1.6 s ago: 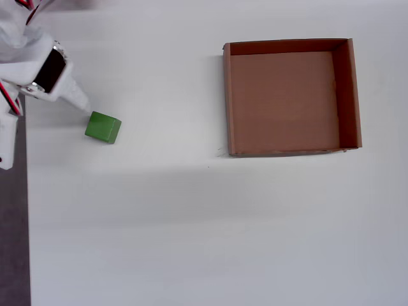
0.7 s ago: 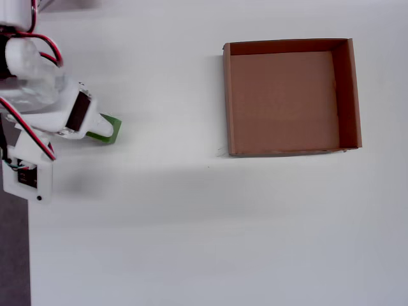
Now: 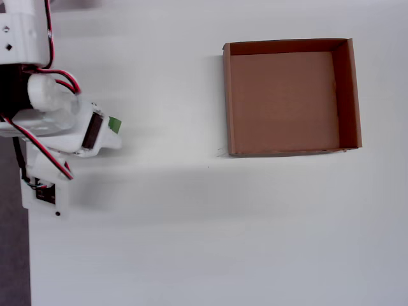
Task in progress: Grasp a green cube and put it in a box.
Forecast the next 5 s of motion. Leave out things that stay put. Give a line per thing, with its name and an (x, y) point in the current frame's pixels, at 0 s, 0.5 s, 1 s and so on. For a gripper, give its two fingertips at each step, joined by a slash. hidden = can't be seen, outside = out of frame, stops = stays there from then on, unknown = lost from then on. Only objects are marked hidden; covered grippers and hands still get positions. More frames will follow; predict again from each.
green cube: (103, 128) (103, 128) (104, 128) (104, 128) (112, 122) (132, 107) (175, 103) (225, 102) hidden hidden hidden
gripper: (62, 143)/(75, 154) (64, 139)/(77, 149) (66, 133)/(78, 143) (68, 133)/(80, 143) (71, 129)/(76, 132) (88, 117)/(93, 121) (136, 114)/(142, 117) (186, 120)/(192, 122) (225, 103)/(231, 104) (226, 97)/(232, 98) (224, 98)/(230, 99)

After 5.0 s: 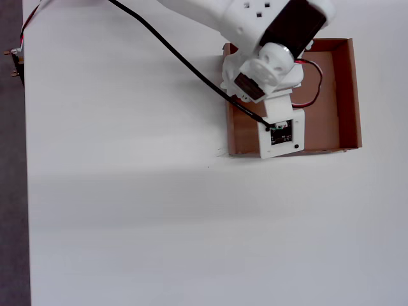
gripper: (224, 98)/(230, 99) (223, 97)/(228, 98) (221, 95)/(234, 97) (190, 93)/(209, 98) (96, 88)/(110, 97) (57, 93)/(64, 103) (59, 88)/(70, 96) (61, 96)/(75, 100) (65, 94)/(79, 98) (69, 83)/(84, 87) (70, 78)/(84, 82)

